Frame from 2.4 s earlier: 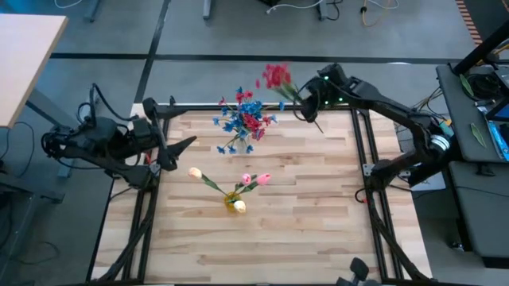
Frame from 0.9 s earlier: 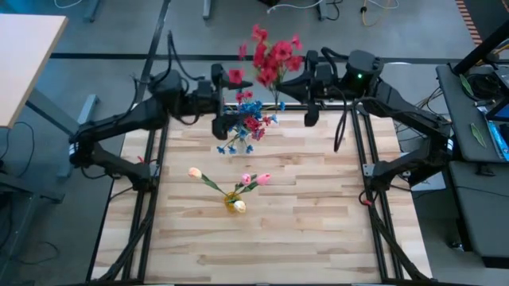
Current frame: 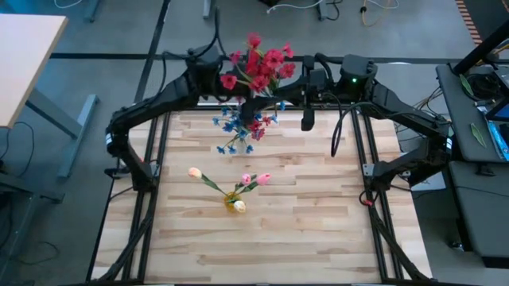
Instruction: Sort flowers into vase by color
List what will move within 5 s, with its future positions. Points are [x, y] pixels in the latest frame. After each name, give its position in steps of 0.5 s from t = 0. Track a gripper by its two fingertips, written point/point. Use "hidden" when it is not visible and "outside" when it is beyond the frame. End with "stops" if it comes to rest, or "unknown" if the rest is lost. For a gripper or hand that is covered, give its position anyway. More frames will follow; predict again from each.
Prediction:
red flower bunch: [261, 69] [260, 66] [230, 54] [202, 67] [175, 91] [167, 110] [175, 120] [182, 124] [186, 122] [195, 123] [201, 123]
robot's left gripper: [284, 77]/[283, 98] [286, 90]/[286, 90] [266, 76]/[266, 76] [214, 75]/[214, 75] [192, 100]/[192, 100] [200, 118]/[200, 118] [206, 125]/[206, 125] [208, 125]/[208, 125] [213, 121]/[213, 121] [220, 120]/[220, 120] [225, 124]/[225, 124]
robot's right gripper: [274, 93]/[274, 93] [274, 95]/[274, 92] [284, 83]/[289, 68] [292, 95]/[299, 82] [288, 124]/[294, 114] [274, 146]/[278, 136] [254, 150]/[260, 137] [247, 151]/[253, 139] [244, 148]/[251, 136] [242, 149]/[249, 137] [240, 149]/[246, 137]

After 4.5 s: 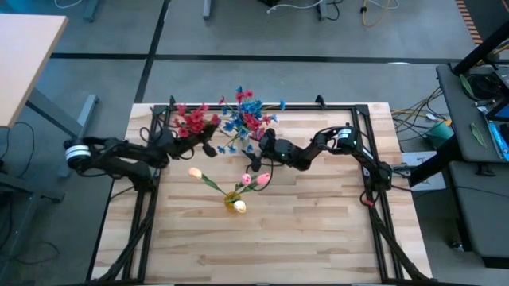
red flower bunch: [196, 123] [201, 123] [206, 123] [205, 122] [190, 120] [181, 119] [190, 117] [196, 116] [198, 113] stops
robot's left gripper: [221, 120]/[221, 120] [226, 124]/[226, 124] [230, 124]/[230, 124] [230, 125]/[230, 125] [210, 119]/[210, 119] [215, 117]/[215, 117] [225, 117]/[225, 117] [232, 118]/[232, 118] [237, 119]/[237, 119] [238, 119]/[238, 119] [234, 118]/[234, 118]

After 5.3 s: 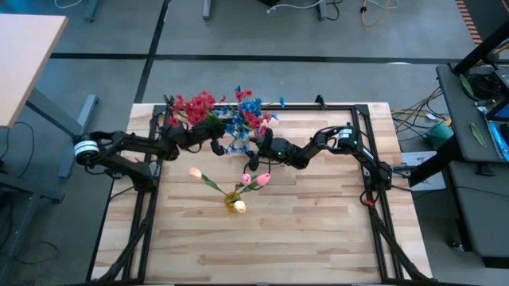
red flower bunch: [197, 110] [196, 109] [197, 111] [206, 121] [205, 133] [203, 136] [204, 141] [204, 142] [203, 136] [202, 130] [199, 120]
robot's left gripper: [235, 120]/[235, 120] [232, 122]/[232, 122] [224, 129]/[224, 129] [224, 137]/[224, 137] [203, 153]/[204, 154] [195, 153]/[199, 157] [191, 156]/[197, 161] [187, 158]/[193, 162] [185, 164]/[191, 168] [186, 165]/[187, 165] [201, 131]/[201, 131]

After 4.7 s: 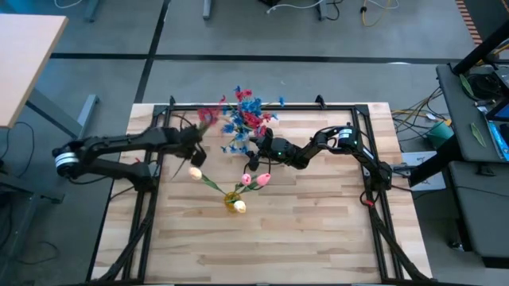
red flower bunch: [202, 127] [197, 116] [191, 105] [189, 97] [198, 99] [199, 100] [198, 101] [192, 98] [212, 97] [220, 110] [220, 108]
robot's left gripper: [190, 153]/[190, 153] [203, 124]/[203, 124] [214, 118]/[214, 118] [219, 120]/[219, 120] [227, 120]/[227, 120] [227, 120]/[227, 120] [226, 120]/[226, 120] [223, 119]/[223, 119] [232, 120]/[232, 120] [236, 126]/[236, 126] [236, 126]/[236, 127]

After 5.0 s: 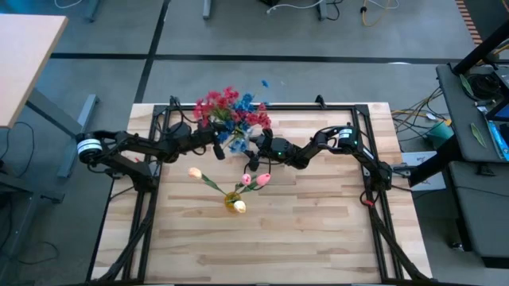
red flower bunch: [220, 108] [223, 104] [224, 97] [226, 99] [226, 99] [227, 97] [227, 95] [228, 96] [230, 99] [233, 103] [234, 110]
robot's left gripper: [236, 126]/[236, 127] [233, 122]/[236, 129] [230, 119]/[232, 123] [231, 119]/[232, 123] [226, 119]/[229, 130] [219, 112]/[223, 121] [226, 104]/[230, 112] [228, 107]/[229, 110] [231, 111]/[231, 111] [234, 114]/[234, 115] [236, 127]/[236, 127]

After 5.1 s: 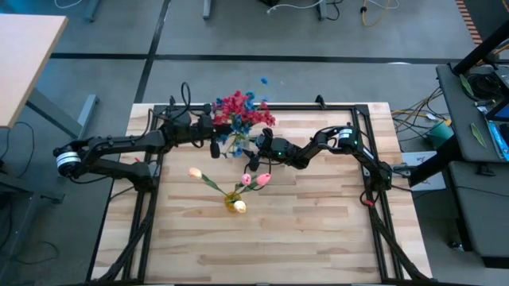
robot's left gripper: [235, 127]/[236, 128] [233, 128]/[233, 128] [231, 125]/[233, 130] [225, 124]/[227, 133] [212, 126]/[215, 135] [208, 137]/[211, 145] [205, 157]/[205, 165] [199, 168]/[199, 171] [193, 171]/[193, 171] stops
robot's right gripper: [241, 149]/[246, 140] [241, 149]/[246, 140] [241, 149]/[246, 140] [241, 151]/[247, 139] [240, 150]/[247, 138] [247, 155]/[253, 143] [268, 157]/[273, 143] [300, 166]/[302, 149] [316, 172]/[313, 152] [322, 174]/[319, 154] [328, 177]/[326, 157]

